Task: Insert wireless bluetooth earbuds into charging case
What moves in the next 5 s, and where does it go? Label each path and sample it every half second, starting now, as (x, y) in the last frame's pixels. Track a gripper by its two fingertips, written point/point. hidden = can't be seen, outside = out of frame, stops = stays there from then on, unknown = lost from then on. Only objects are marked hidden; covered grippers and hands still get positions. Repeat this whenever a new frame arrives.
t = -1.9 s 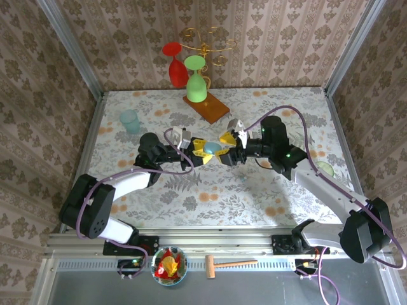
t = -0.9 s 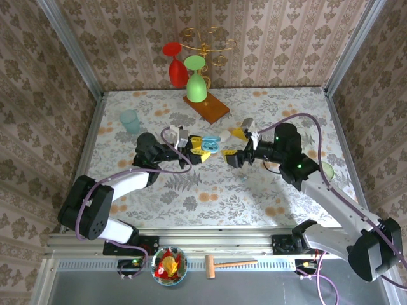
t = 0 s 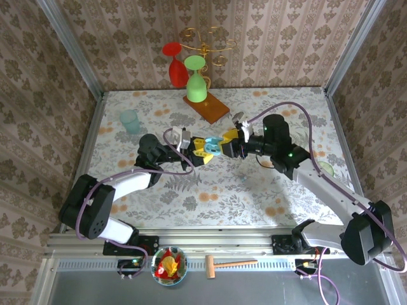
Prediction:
blue earbud charging case: (213, 147) (213, 147) (212, 146) (212, 146) (212, 146) (212, 146) (212, 146) (213, 146) (211, 144) (208, 141) (205, 139)
left gripper: (213, 156)/(209, 142) (213, 157)/(209, 140) (214, 158)/(209, 138) (214, 158)/(209, 138) (214, 157)/(209, 139) (213, 155)/(209, 141) (213, 155)/(209, 142) (214, 155)/(209, 142) (212, 153)/(207, 140) (210, 151)/(204, 139) (207, 149)/(200, 137)
right gripper: (218, 144)/(223, 136) (218, 143)/(222, 137) (218, 143)/(221, 138) (218, 142)/(221, 139) (218, 141)/(221, 138) (218, 142)/(221, 138) (218, 142)/(221, 139) (218, 146)/(225, 133) (222, 147)/(228, 134) (227, 148)/(231, 137) (233, 148)/(233, 140)

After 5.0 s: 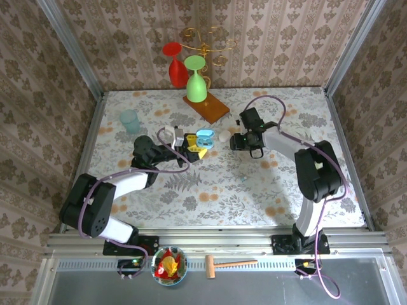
blue earbud charging case: (205, 139) (204, 140) (204, 140) (203, 139) (202, 139) (197, 136) (191, 133) (191, 133) (192, 134) (197, 135) (201, 135)
left gripper: (207, 149)/(200, 137) (207, 150)/(200, 138) (207, 150)/(200, 138) (206, 149)/(199, 137) (205, 149)/(198, 137) (200, 146)/(192, 134) (195, 142)/(187, 132) (195, 143)/(187, 133) (197, 143)/(188, 133) (201, 145)/(192, 135) (205, 144)/(197, 134)
right gripper: (233, 148)/(233, 140) (230, 151)/(231, 142) (227, 150)/(227, 142) (228, 150)/(229, 142) (231, 150)/(231, 142) (229, 152)/(228, 145) (224, 154)/(223, 148) (227, 153)/(225, 148) (236, 148)/(236, 144) (231, 144)/(232, 141) (221, 137)/(221, 134)

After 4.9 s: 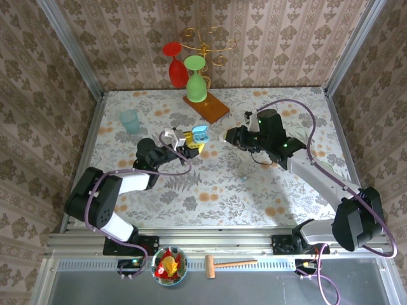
right gripper: (224, 138)/(225, 135) (207, 135)/(208, 132) (205, 137)/(206, 134) (210, 137)/(210, 134) (214, 137)/(215, 133) (226, 153)/(227, 148) (244, 180)/(245, 174) (242, 179)/(243, 173) (240, 178)/(241, 172) (242, 178)/(242, 173) (245, 179)/(242, 174)

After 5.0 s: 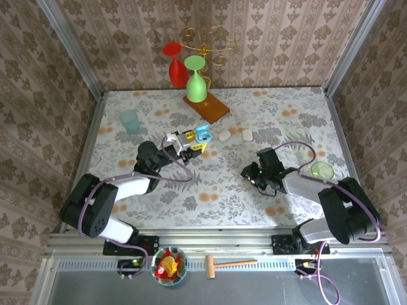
blue earbud charging case: (203, 135) (203, 135) (203, 135) (203, 135) (203, 135) (203, 135) (203, 140) (204, 146) stops
small blue earbud: (207, 136) (207, 136) (207, 136) (207, 136) (207, 136) (207, 137) (207, 141) (208, 147) hidden hidden hidden
left gripper: (207, 143)/(198, 133) (207, 143)/(198, 133) (207, 143)/(198, 133) (207, 143)/(198, 133) (207, 143)/(198, 133) (207, 144)/(198, 134) (207, 148)/(199, 138) (207, 155)/(200, 144) stops
right gripper: (245, 179)/(242, 174) (245, 179)/(242, 174) (243, 179)/(238, 174) (240, 177)/(235, 172) (240, 177)/(236, 173) (238, 172)/(236, 169) (229, 154)/(228, 150) (213, 151)/(213, 147) (211, 151)/(210, 148) (208, 152)/(208, 148) (207, 153)/(206, 149)

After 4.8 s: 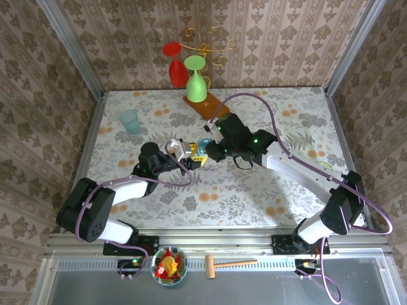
blue earbud charging case: (205, 147) (205, 147) (205, 147) (204, 144) (204, 139) (206, 138) (215, 148) (227, 161) (230, 165) stops
left gripper: (207, 156)/(200, 146) (207, 156)/(200, 145) (207, 155)/(200, 143) (207, 150)/(199, 139) (208, 145)/(200, 134) (210, 147)/(199, 130) (210, 160)/(199, 139) (210, 175)/(200, 151) (188, 159)/(166, 143) (166, 145)/(136, 135) (152, 145)/(126, 137)
right gripper: (207, 152)/(206, 149) (207, 155)/(206, 150) (205, 138)/(205, 133) (209, 140)/(208, 136) (209, 144)/(206, 133) (211, 144)/(206, 132) (219, 153)/(213, 143) (228, 164)/(223, 156) (249, 160)/(245, 150) (264, 155)/(263, 143) (269, 153)/(269, 140)

